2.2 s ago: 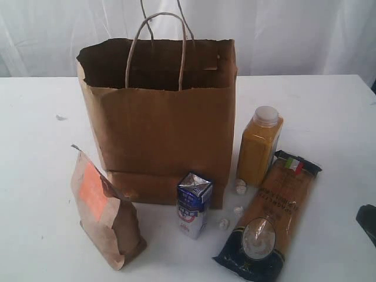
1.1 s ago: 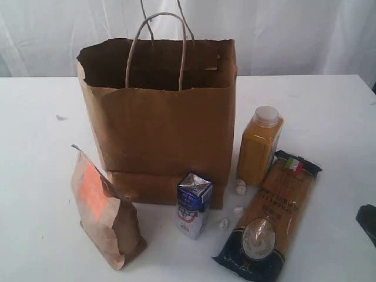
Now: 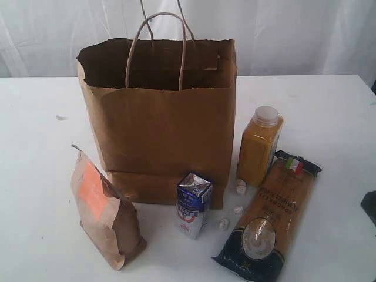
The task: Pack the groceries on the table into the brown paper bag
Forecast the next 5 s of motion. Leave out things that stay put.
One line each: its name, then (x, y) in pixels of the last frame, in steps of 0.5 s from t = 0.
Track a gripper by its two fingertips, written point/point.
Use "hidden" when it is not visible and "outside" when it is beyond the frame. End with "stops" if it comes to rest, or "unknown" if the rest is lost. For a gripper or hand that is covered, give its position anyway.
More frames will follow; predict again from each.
bottle of yellow grain: (260, 147) (260, 147) (260, 147) (260, 147) (260, 147) (262, 147) (264, 147) (266, 147) (253, 126) (230, 90) (207, 54)
spaghetti packet: (271, 217) (271, 217) (271, 217) (271, 217) (271, 217) (273, 218) (275, 218) (277, 219) stops
robot's right gripper: (363, 201)/(363, 201) outside (308, 101)/(364, 104) (255, 90)/(305, 99) (247, 116)/(292, 125) (242, 123)/(280, 129) (250, 131)/(280, 126) (252, 144)/(282, 137) (277, 55)/(312, 45) outside (183, 29)/(218, 15)

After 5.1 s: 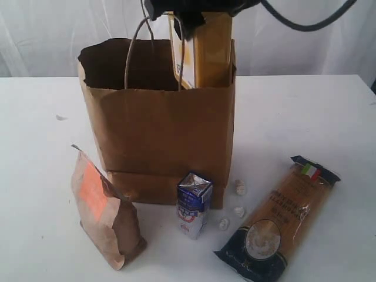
bottle of yellow grain: (202, 47) (210, 68) (193, 74) (173, 79) (170, 75) (195, 65) (201, 66) (201, 66) (204, 59) (203, 67) (204, 70)
robot's right gripper: (180, 32)/(215, 19) (190, 65)/(224, 54) (150, 71)/(181, 58) (142, 74)/(183, 53) (150, 64)/(183, 48) (171, 48)/(205, 32) (179, 48)/(216, 38) (174, 44)/(211, 34) (186, 39)/(225, 26) (178, 51)/(216, 39) (172, 30)/(223, 17)

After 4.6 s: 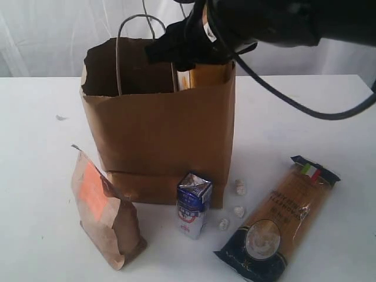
blue and white milk carton: (194, 205) (194, 205) (194, 205) (194, 205) (194, 205) (194, 205) (194, 205) (194, 205) (193, 205) (194, 215) (188, 205)
robot's right gripper: (178, 51)/(216, 40) (174, 23)/(225, 10) outside (304, 28)/(357, 9) (285, 191)/(328, 168) (201, 233)/(241, 202) (171, 218)/(213, 203) (170, 215)/(211, 201) (162, 207)/(203, 198) (175, 216)/(206, 209) (170, 221)/(202, 208)

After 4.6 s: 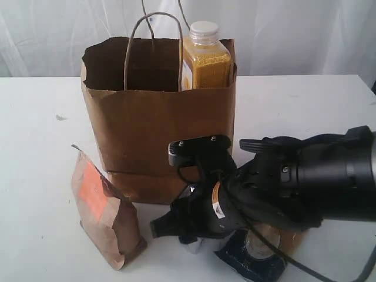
blue and white milk carton: (194, 217) (187, 202) (120, 140) (70, 15) (93, 36) (115, 57) (137, 78) hidden hidden hidden hidden
robot's right gripper: (175, 226)/(206, 216) (171, 215)/(203, 202) (102, 152)/(144, 127) outside outside (109, 42)/(140, 25) (113, 75)/(141, 57) (113, 64)/(152, 39) outside outside (304, 10)/(329, 1)

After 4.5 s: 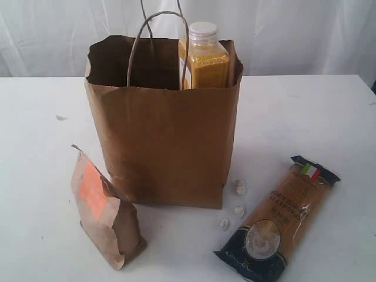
robot's right gripper: outside (304, 10)/(329, 1) (310, 179)/(331, 169) (283, 162)/(303, 157) (262, 163)/(278, 159) (241, 187)/(255, 181) (234, 192)/(247, 186) (230, 192)/(245, 186) (235, 191)/(244, 188) (245, 181)/(251, 179) (272, 147)/(277, 145)

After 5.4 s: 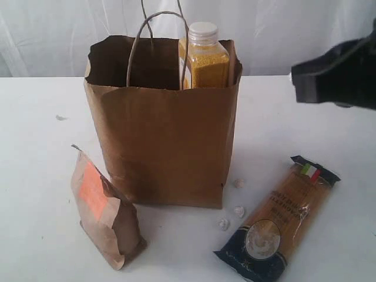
small white candy: (295, 76) hidden hidden (108, 27) hidden hidden hidden hidden hidden hidden hidden
robot's right gripper: (293, 75)/(299, 73) outside outside (105, 24)/(108, 22) (95, 33)/(124, 20) outside outside (316, 166)/(350, 147) (257, 196)/(277, 175) (241, 213)/(251, 190) (234, 199)/(245, 177)

